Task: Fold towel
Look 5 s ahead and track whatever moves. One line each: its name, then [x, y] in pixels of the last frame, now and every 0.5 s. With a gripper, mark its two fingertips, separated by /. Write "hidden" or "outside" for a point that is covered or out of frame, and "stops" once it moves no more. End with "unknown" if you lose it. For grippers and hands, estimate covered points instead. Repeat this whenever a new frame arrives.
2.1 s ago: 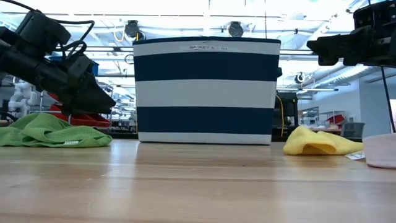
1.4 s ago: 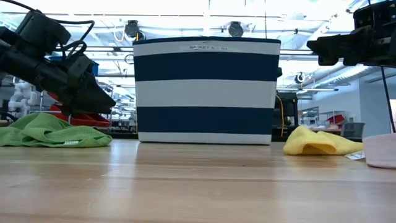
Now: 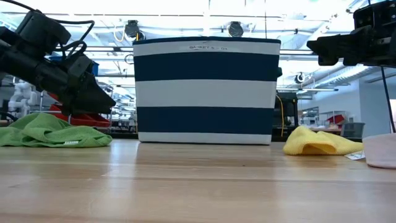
navy and white striped basket: [206, 90] [206, 90] [206, 90] [206, 90] [206, 90] [206, 90] [206, 90] [206, 90] [206, 90] [200, 90] [190, 88]
robot's right gripper: [315, 41]/[306, 44] [315, 41]/[306, 44] [315, 41]/[306, 44] [315, 41]/[306, 44] [315, 41]/[306, 44] [315, 43]/[306, 47] outside outside outside [293, 52]/[285, 62] [258, 0]/[249, 10]

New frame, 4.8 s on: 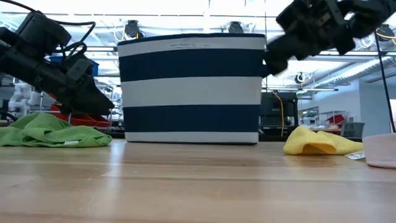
yellow towel: [319, 142] [319, 142] [319, 142] [319, 142] [319, 142] [316, 144] [316, 144] [316, 144] [315, 145] [303, 144] [232, 113]
robot's left gripper: [109, 114]/[113, 108] [109, 114]/[113, 108] [109, 114]/[113, 108] [109, 114]/[113, 108] [109, 114]/[112, 108] [109, 105]/[107, 95] [112, 75]/[104, 62] [111, 65]/[102, 52] [109, 72]/[99, 59] [109, 73]/[99, 60] [111, 45]/[97, 32]
robot's right gripper: [263, 42]/[254, 51] outside outside outside [345, 81]/[316, 88] [306, 153]/[293, 148] [280, 135]/[280, 135] [292, 138]/[287, 135] [295, 155]/[286, 148] [266, 145]/[266, 145] [176, 38]/[176, 38]

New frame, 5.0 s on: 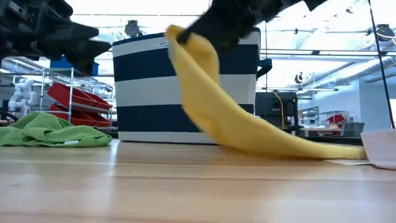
yellow towel: [232, 113] [192, 110] [192, 110] [190, 118] stops
robot's left gripper: [111, 45]/[97, 32] [136, 33]/[124, 22] [164, 36]/[153, 27] [158, 16]/[142, 4] [159, 38]/[147, 34] [159, 32]/[151, 31] [156, 26]/[150, 24] [152, 24]/[151, 24] [154, 29]/[148, 28] [160, 33]/[155, 33] [153, 28]/[152, 28]
robot's right gripper: [176, 38]/[176, 38] [150, 22]/[150, 22] [152, 27]/[152, 27] [161, 48]/[161, 48] [160, 46]/[160, 46] [156, 38]/[156, 38] [159, 44]/[159, 44] [159, 43]/[159, 43] [158, 41]/[158, 41] stops

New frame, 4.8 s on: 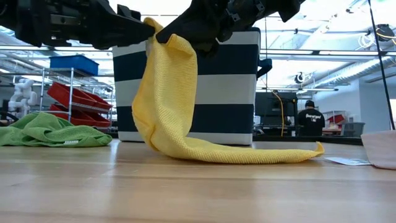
yellow towel: [189, 118] [185, 122] [180, 126] [178, 130] [183, 136] [187, 136] [194, 136] [205, 134] [218, 129] [228, 133] [226, 143]
robot's left gripper: [157, 31]/[154, 31] [163, 29]/[163, 29] [166, 47]/[166, 47] [169, 65]/[169, 65] [162, 78]/[162, 78] [158, 89]/[158, 89] [152, 100]/[152, 100] [143, 111]/[143, 111] [138, 118]/[138, 118] stops
robot's right gripper: [157, 38]/[157, 39] [163, 48]/[163, 52] [196, 73]/[193, 80] [164, 52]/[158, 64] [125, 103]/[125, 107] [138, 149]/[140, 147] [163, 159]/[165, 155] [194, 153]/[194, 152] [207, 69]/[207, 69] [234, 128]/[234, 128] [245, 121]/[244, 118]

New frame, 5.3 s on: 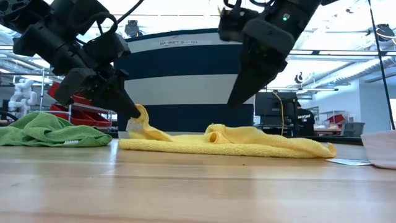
yellow towel: [226, 143] [226, 143] [225, 143] [223, 142] [223, 141] [222, 139] [223, 108] [210, 87] [196, 104] [199, 142] [199, 140]
robot's left gripper: [138, 117]/[138, 117] [139, 116]/[139, 116] [137, 116]/[137, 116] [137, 116]/[137, 116] [137, 116]/[137, 116] [138, 115]/[138, 115] [141, 76]/[141, 76] outside [125, 49]/[125, 49] [133, 79]/[133, 79] [99, 66]/[99, 66]
robot's right gripper: [230, 108]/[232, 109] [219, 122]/[222, 123] [217, 142]/[221, 142] [214, 137]/[217, 137] [203, 131]/[207, 131] [205, 130]/[205, 130] [214, 43]/[214, 43] outside [254, 34]/[254, 34] [268, 96]/[268, 96] [289, 90]/[289, 90]

